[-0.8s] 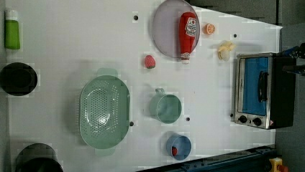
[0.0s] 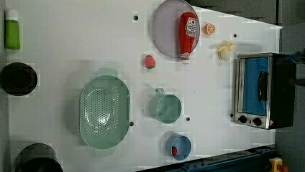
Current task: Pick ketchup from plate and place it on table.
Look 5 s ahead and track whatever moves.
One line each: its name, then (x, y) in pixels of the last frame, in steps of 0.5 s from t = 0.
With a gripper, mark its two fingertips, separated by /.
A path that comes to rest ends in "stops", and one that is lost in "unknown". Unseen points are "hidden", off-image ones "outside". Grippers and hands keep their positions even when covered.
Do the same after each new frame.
red ketchup bottle: (188, 35) (188, 35) (188, 35) (188, 35) (187, 33) (186, 31) (189, 31) (201, 31) (234, 38) (264, 58) (243, 78)
black robot gripper: (285, 58)/(289, 81) (248, 57)/(257, 73) (211, 56)/(225, 65) (192, 44)/(207, 50) (180, 39)/(195, 44) (175, 37)/(191, 41) (178, 36)/(194, 39) (191, 36)/(207, 39) (224, 43)/(240, 47) (252, 60)/(271, 68) (232, 80)/(250, 86)

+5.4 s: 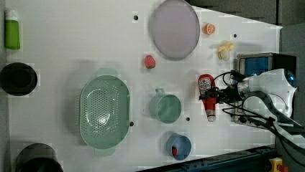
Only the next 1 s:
red ketchup bottle: (208, 95) (203, 96) (199, 99)
black robot gripper: (199, 98)/(214, 101) (208, 88)/(223, 94) (221, 76)/(235, 85)

